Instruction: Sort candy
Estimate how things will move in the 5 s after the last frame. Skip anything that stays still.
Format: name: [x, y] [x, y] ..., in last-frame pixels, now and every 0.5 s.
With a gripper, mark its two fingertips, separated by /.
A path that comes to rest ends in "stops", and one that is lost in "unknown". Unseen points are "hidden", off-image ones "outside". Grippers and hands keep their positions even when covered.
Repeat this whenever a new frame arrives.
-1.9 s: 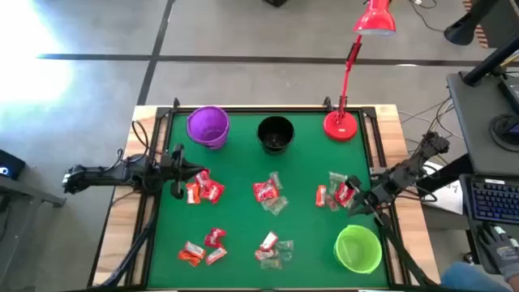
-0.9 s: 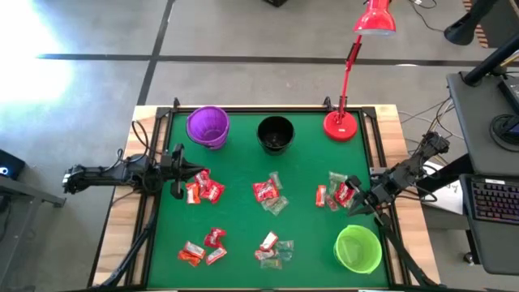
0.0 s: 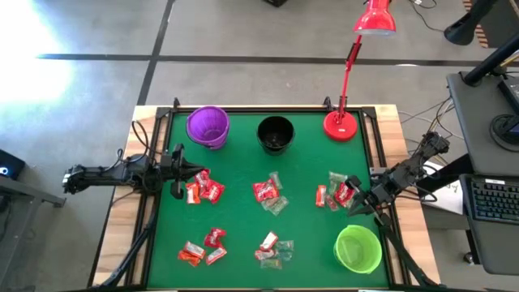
robot's left gripper: [205, 169]/[205, 169] [205, 169]/[205, 169] [205, 169]/[205, 169] [205, 169]/[205, 169] [205, 169]/[205, 169] [199, 160]/[199, 160] [194, 156]/[194, 156] [194, 155]/[194, 155] [192, 144]/[192, 144] stops
robot's right gripper: [344, 219]/[344, 219] [342, 216]/[342, 216] [342, 216]/[342, 216] [340, 193]/[340, 192] [338, 168]/[338, 167] [341, 159]/[341, 159] stops

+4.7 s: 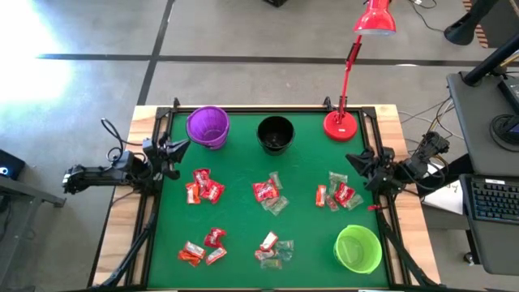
robot's left gripper: [192, 142]/[192, 142] [192, 139]/[192, 139] [192, 139]/[192, 139] [191, 131]/[193, 135] [191, 124]/[193, 129] [195, 142]/[197, 145] [203, 165]/[204, 168] [202, 176]/[204, 180] [206, 183]/[210, 186] [209, 189]/[214, 192] [210, 192]/[215, 195]
robot's right gripper: [341, 159]/[341, 159] [341, 159]/[341, 159] [342, 158]/[342, 158] [346, 154]/[346, 151] [357, 140]/[359, 134] [373, 126]/[374, 119] [359, 121]/[365, 114] [360, 117]/[367, 112] stops

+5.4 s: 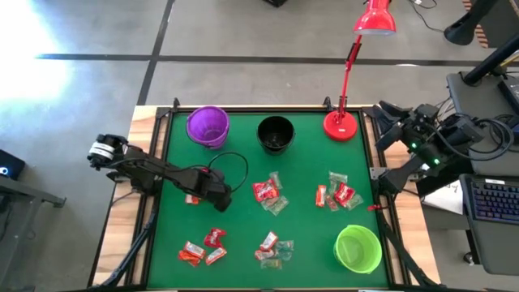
red candy packet: hidden hidden hidden [256, 139] [271, 131] [276, 141] stops
robot's left gripper: [215, 194]/[215, 195] [218, 193]/[218, 193] [243, 160]/[243, 160] [256, 140]/[256, 140] [270, 132]/[270, 132] [264, 129]/[266, 132] [239, 147]/[240, 151] [218, 151]/[220, 155] [205, 154]/[206, 158] [201, 155]/[202, 159] [201, 155]/[202, 159]
robot's right gripper: [360, 116]/[366, 111] [360, 116]/[367, 111] [359, 117]/[366, 112] [359, 117]/[366, 112] [359, 117]/[366, 112] [359, 117]/[366, 112] [342, 138]/[347, 133] [318, 162]/[323, 157] [301, 172]/[307, 170] [314, 166]/[322, 163] [317, 173]/[325, 171]

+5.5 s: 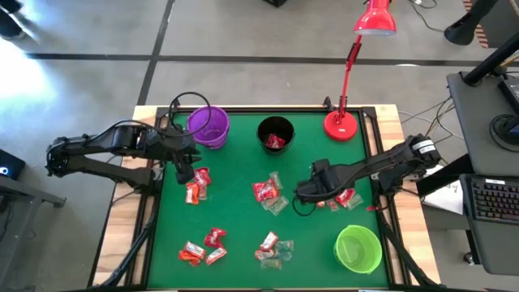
orange wrapped candy: [321, 195] [321, 195] [321, 195] [321, 195] [319, 198] [330, 216] [342, 235] [351, 250] hidden [345, 247] [345, 247]
robot's right gripper: [318, 185]/[326, 184] [317, 192]/[324, 191] [317, 192]/[325, 191] [316, 193]/[321, 192] [313, 194]/[313, 194] [316, 199]/[316, 199] [330, 228]/[330, 228] [356, 243]/[357, 243] [357, 242]/[357, 242] [354, 236]/[361, 235] [328, 202]/[334, 200]

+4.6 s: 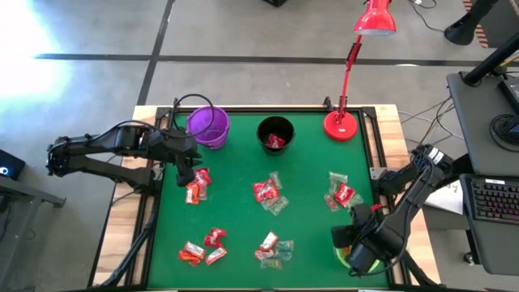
robot's left gripper: [202, 158]/[203, 162] [205, 162]/[206, 166] [218, 175]/[218, 179] [237, 196]/[237, 200] [259, 210]/[261, 213] [274, 233]/[275, 238] [282, 241]/[283, 246] [284, 240]/[284, 245] [283, 245]/[283, 249] stops
robot's right gripper: [353, 232]/[360, 232] [325, 195]/[332, 193] [328, 165]/[334, 162] [336, 144]/[343, 141] stops

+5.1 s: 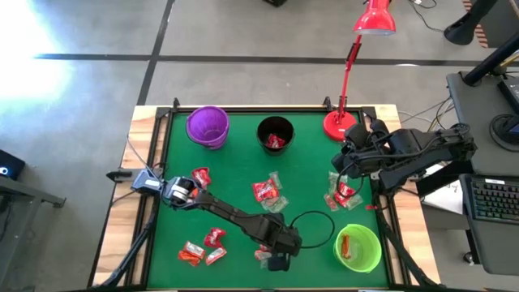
clear wrapped candy: hidden hidden hidden hidden hidden [219, 88] [209, 77] [200, 66] [199, 79] [201, 98] [202, 117]
robot's left gripper: [283, 245]/[283, 245] [281, 228]/[281, 228] [268, 193]/[268, 193] [248, 155]/[248, 155] [225, 118]/[225, 118] [214, 90]/[214, 90] [202, 68]/[202, 68] [198, 67]/[198, 67] [197, 81]/[197, 81] [198, 106]/[198, 106] [200, 119]/[200, 119]
robot's right gripper: [339, 143]/[345, 139] [343, 141]/[349, 136] [349, 137]/[354, 132] [348, 131]/[354, 127] [348, 121]/[355, 120] [347, 120]/[354, 119] [352, 114]/[359, 114] [356, 111]/[363, 111] [356, 110]/[362, 110] [356, 109]/[363, 109] [355, 99]/[362, 99]

